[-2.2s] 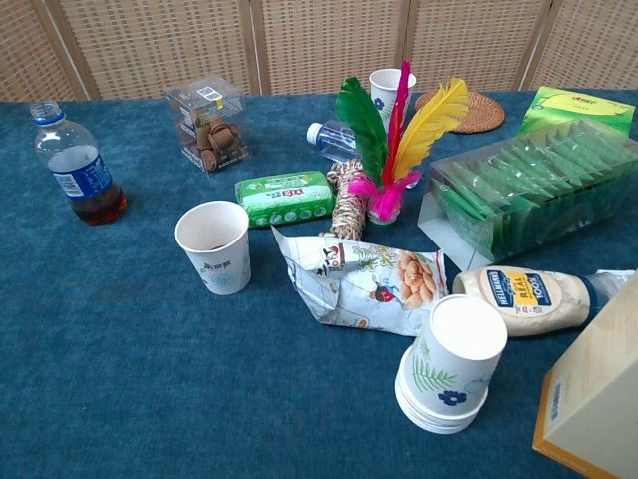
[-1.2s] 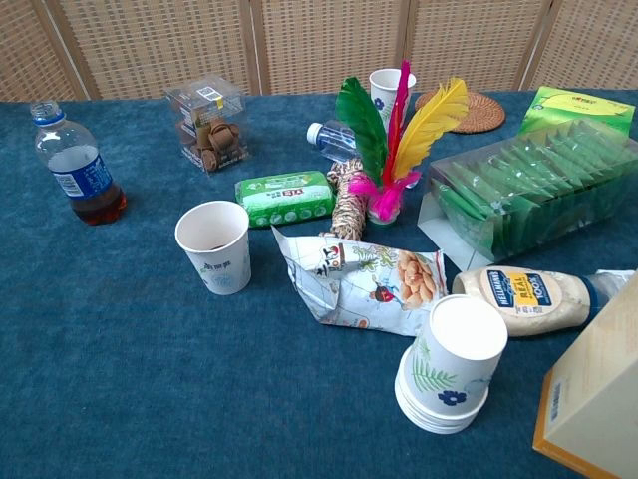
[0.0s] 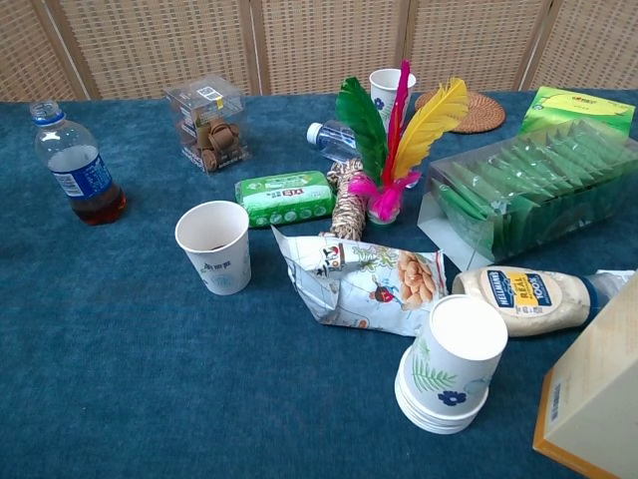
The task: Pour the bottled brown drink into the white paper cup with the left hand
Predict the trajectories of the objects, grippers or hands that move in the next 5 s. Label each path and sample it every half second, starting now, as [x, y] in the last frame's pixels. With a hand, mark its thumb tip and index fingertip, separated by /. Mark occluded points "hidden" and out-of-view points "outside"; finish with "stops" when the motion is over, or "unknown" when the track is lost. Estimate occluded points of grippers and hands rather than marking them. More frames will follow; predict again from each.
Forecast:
blue-labelled plastic bottle of brown drink: [80, 168] [80, 168] [80, 168] [81, 168] [83, 168] [77, 164] [61, 154] [67, 147] [95, 146] [124, 145] [161, 161]
five-fingered robot hand: outside [33, 195]/[33, 109] [66, 191]/[66, 107] [84, 187]/[84, 109] [97, 185]/[96, 113] [91, 180]/[101, 142] [76, 174]/[90, 134] [77, 177]/[105, 134] [100, 178]/[135, 129] [124, 177]/[165, 120] [155, 190]/[203, 143]

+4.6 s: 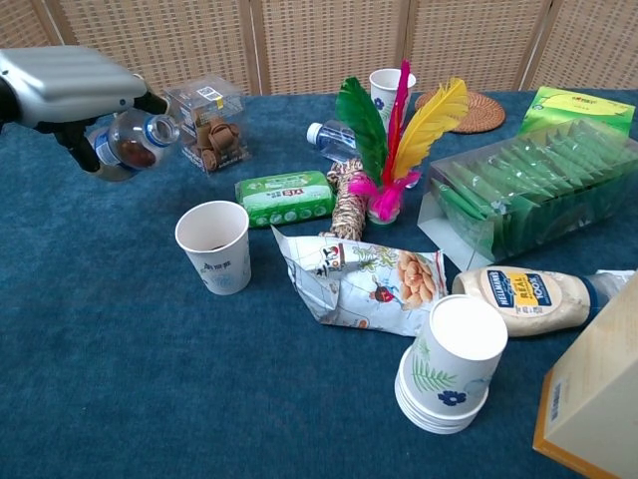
blue-labelled plastic bottle of brown drink: [132, 143] [168, 166] [179, 171] [172, 170] [171, 167] [173, 164] [175, 161] [177, 164] [163, 166] [129, 151] [48, 120]
five-fingered robot hand: [131, 174]/[171, 116] [161, 194]/[211, 150] [169, 196]/[224, 159] [161, 191]/[217, 163] [159, 184]/[217, 163] [159, 178]/[219, 162] [161, 174]/[221, 161] [164, 177]/[223, 164] [152, 185]/[210, 159] [129, 181]/[173, 138] [67, 151]/[87, 101]

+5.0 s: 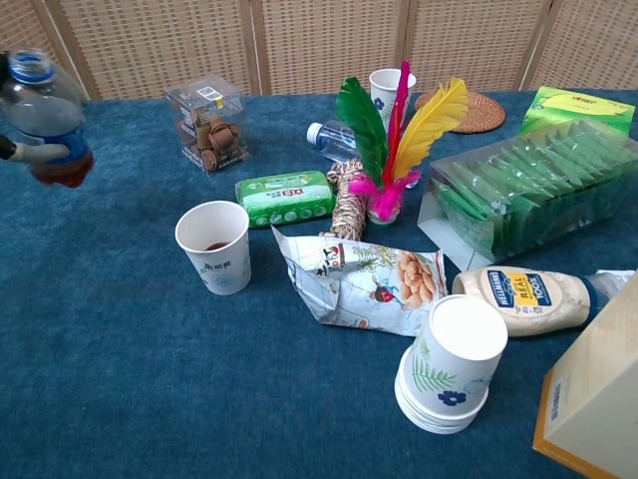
blue-labelled plastic bottle of brown drink: [48, 120] [24, 133] [53, 138] [69, 149] [79, 159] [80, 164] [79, 166] [77, 167] [90, 167] stops
five-fingered robot hand: [67, 151]/[87, 101] [34, 140]/[38, 100] [71, 148]/[72, 114] [89, 158]/[89, 125] [99, 167]/[100, 136] [97, 174]/[90, 125] [95, 179]/[83, 117] [92, 186]/[80, 119] [89, 188]/[72, 120] [65, 202]/[57, 125] outside

